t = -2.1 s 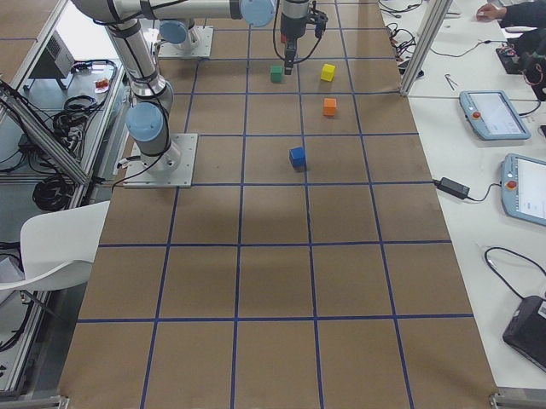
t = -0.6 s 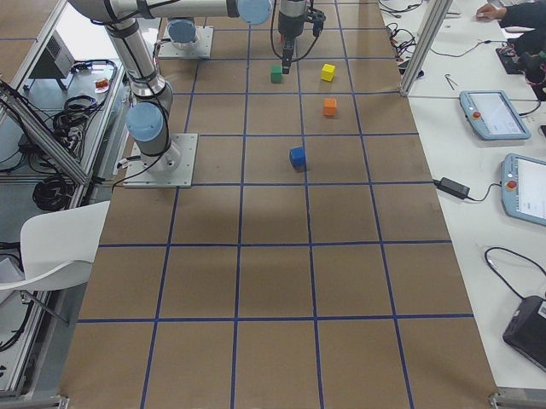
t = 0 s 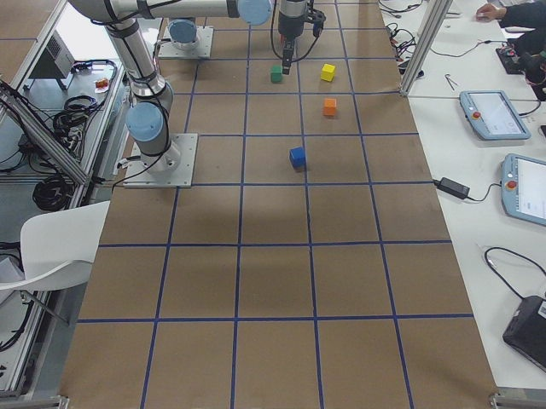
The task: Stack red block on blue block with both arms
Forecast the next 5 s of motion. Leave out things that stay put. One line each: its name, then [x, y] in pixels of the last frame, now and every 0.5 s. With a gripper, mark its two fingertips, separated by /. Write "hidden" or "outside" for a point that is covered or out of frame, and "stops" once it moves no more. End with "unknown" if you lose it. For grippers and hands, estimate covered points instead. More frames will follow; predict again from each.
red block: hidden hidden hidden hidden [304, 54] [302, 67] [299, 83] [299, 89] stops
robot's left gripper: [290, 20]/[288, 31] [287, 30]/[285, 40] [289, 32]/[288, 38] [303, 28]/[302, 34] [306, 51]/[306, 57] [302, 74]/[302, 82] [300, 84]/[300, 91] [309, 62]/[310, 74] [308, 12]/[307, 25] outside outside
robot's right gripper: [288, 58]/[286, 74] [288, 57]/[286, 74] [288, 57]/[286, 73] [288, 57]/[286, 74] [289, 57]/[286, 74] [288, 58]/[286, 74] [288, 57]/[287, 74] [293, 57]/[292, 73] [299, 64]/[298, 80] [308, 66]/[307, 83] [307, 66]/[306, 81]

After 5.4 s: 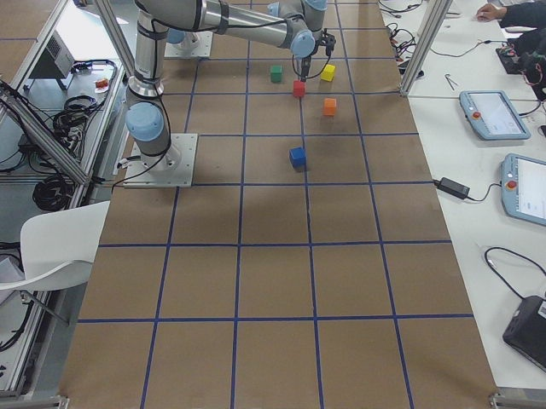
red block: [299, 89] [299, 89] [299, 89] [300, 88] [305, 88] [310, 88] [305, 106] [303, 128] [302, 141] [301, 146] [300, 147]
robot's right gripper: [304, 67]/[302, 82] [301, 73]/[300, 88] [299, 80]/[297, 94] [298, 85]/[297, 95] [301, 82]/[300, 90] [310, 84]/[308, 93] [304, 102]/[304, 112] [300, 126]/[302, 137] [299, 138]/[303, 149] [300, 140]/[303, 151] [299, 143]/[303, 153]

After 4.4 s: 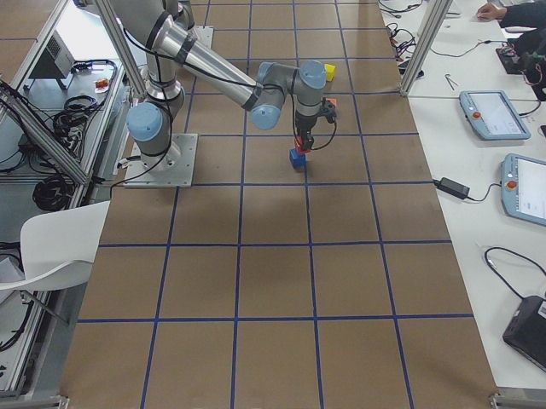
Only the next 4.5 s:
robot's right gripper: [300, 140]/[303, 150] [299, 143]/[304, 153] [298, 143]/[302, 153] [297, 143]/[301, 153] [297, 143]/[301, 154] [294, 142]/[301, 157] [296, 134]/[303, 151] [300, 107]/[305, 125] [296, 74]/[296, 90] [292, 63]/[292, 79]

